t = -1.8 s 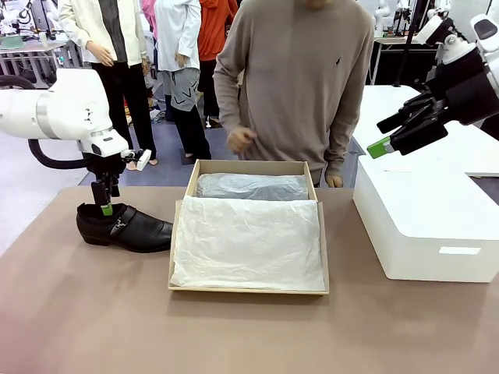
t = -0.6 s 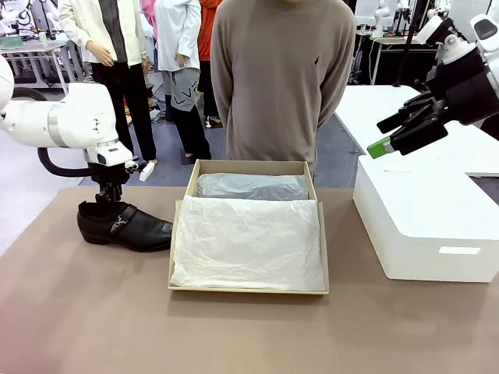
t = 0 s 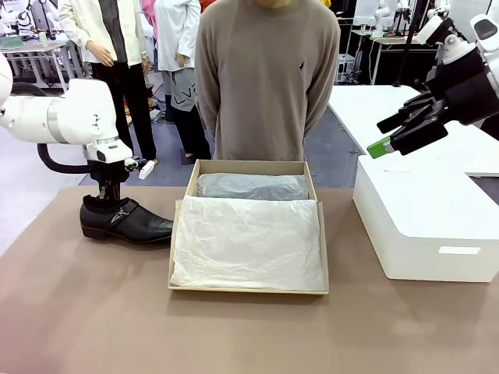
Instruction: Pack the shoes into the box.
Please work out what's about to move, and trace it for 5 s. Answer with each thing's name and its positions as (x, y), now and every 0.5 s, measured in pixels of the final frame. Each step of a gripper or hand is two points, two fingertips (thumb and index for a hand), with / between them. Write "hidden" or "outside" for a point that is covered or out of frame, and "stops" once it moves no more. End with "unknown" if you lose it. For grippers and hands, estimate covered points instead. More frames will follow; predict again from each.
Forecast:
black leather shoe: (128, 221) (127, 221) (119, 208) (110, 182) (112, 171) (113, 172) (122, 163) (137, 153) (143, 153) (153, 153) (171, 150)
robot's left gripper: (113, 221)/(115, 219) (113, 220)/(114, 219) (100, 201)/(100, 200) (86, 177)/(86, 176) (88, 169)/(87, 168) (89, 171)/(88, 170) (101, 162)/(99, 161) (121, 155)/(119, 155) (127, 155)/(125, 156) (130, 154)/(127, 154) (164, 149)/(161, 149)

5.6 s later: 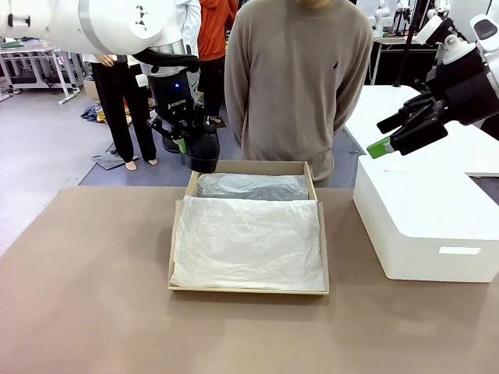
black leather shoe: (193, 146) (192, 147) (209, 149) (230, 151) (243, 153) (246, 156) (251, 163) (253, 170) (257, 177) (257, 180) (255, 183)
robot's left gripper: (188, 149)/(186, 150) (187, 150)/(185, 151) (212, 149)/(210, 150) (251, 154)/(250, 155) (255, 157)/(254, 159) (260, 160)/(259, 162) (268, 168)/(268, 170) (275, 175)/(275, 177) (278, 182)/(277, 184) (278, 185)/(277, 187) (276, 189)/(275, 190)

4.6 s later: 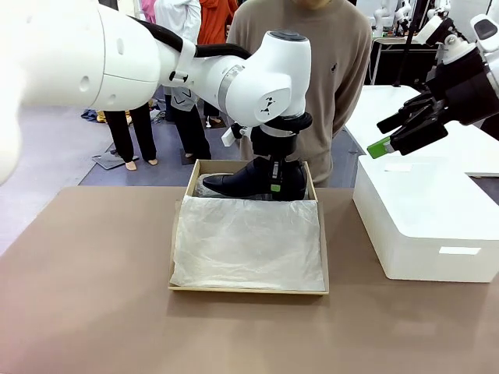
black leather shoe: (257, 181) (255, 184) (256, 188) (255, 199) (255, 202) (255, 202) (255, 202) (255, 202) (255, 202) (255, 202) (252, 199)
hand on the left: outside outside outside outside outside outside outside outside outside (233, 181)/(234, 193) (224, 186)/(225, 199)
robot's left gripper: (277, 186)/(277, 188) (276, 189)/(275, 191) (279, 191)/(278, 193) (278, 178)/(276, 191) (275, 147)/(270, 168) (272, 149)/(265, 168) (275, 148)/(269, 168) (274, 145)/(261, 164) (246, 125)/(213, 138) (212, 128)/(171, 134) (199, 132)/(159, 135)

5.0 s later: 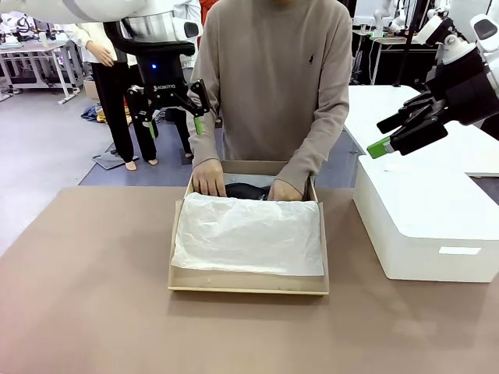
white tissue paper: (249, 235) (249, 235) (249, 235) (248, 212) (247, 180) (249, 184) (251, 189) stops
hand on the left: (224, 186)/(225, 199) (224, 184)/(221, 199) (235, 158)/(234, 169) (238, 136)/(236, 145) (230, 133)/(227, 142) (229, 148)/(222, 158) (228, 163)/(217, 174) outside outside outside outside
hand on the right: (268, 201)/(275, 210) (268, 200)/(275, 209) (258, 239)/(262, 255) (252, 220)/(253, 235) (252, 157)/(255, 167) (253, 155)/(261, 173) (254, 153)/(268, 178) (271, 161)/(283, 183) (300, 174)/(309, 188) (328, 187)/(334, 192) outside
robot's left gripper: (199, 132)/(159, 135) (201, 135)/(161, 137) (157, 146)/(126, 139) (125, 142)/(119, 128) (120, 145)/(128, 130) (117, 146)/(124, 131) (113, 143)/(120, 134) (120, 141)/(122, 140) (120, 140)/(120, 140) (121, 141)/(121, 141) (123, 152)/(123, 152)

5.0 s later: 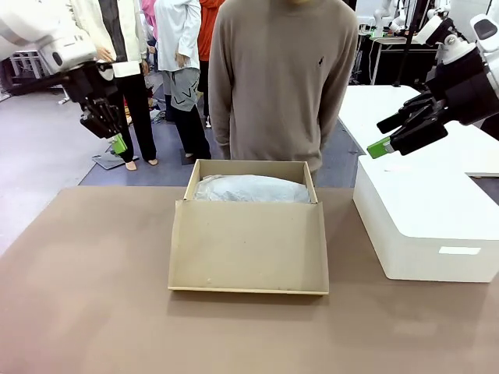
robot's left gripper: (123, 152)/(123, 152) (126, 171)/(126, 171) (139, 191)/(139, 191) (143, 197)/(143, 197) (143, 196)/(143, 196) (160, 209)/(160, 209) (163, 223)/(163, 223) (164, 223)/(164, 223) (169, 226)/(169, 226) (175, 231)/(175, 231) (178, 234)/(178, 234)

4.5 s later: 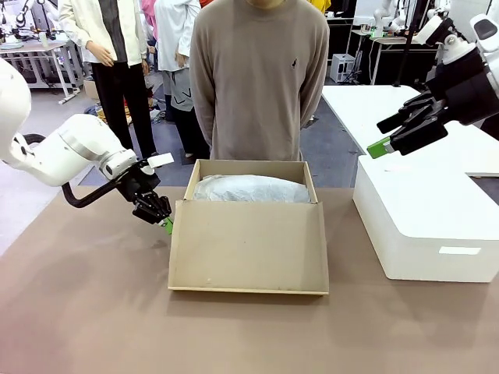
cardboard shoebox with hinged lid: (249, 228) (249, 228) (249, 228) (249, 228) (249, 226) (251, 214) (253, 202) (253, 185) (252, 179) (251, 198) (251, 199)
robot's left gripper: (175, 231)/(175, 231) (178, 234)/(178, 234) (181, 239)/(181, 239) (186, 243)/(186, 243) (185, 243)/(185, 243) (187, 232)/(187, 232) (190, 212)/(190, 212) (191, 193)/(191, 193) (194, 181)/(194, 181) (194, 174)/(194, 174) (194, 177)/(194, 177)

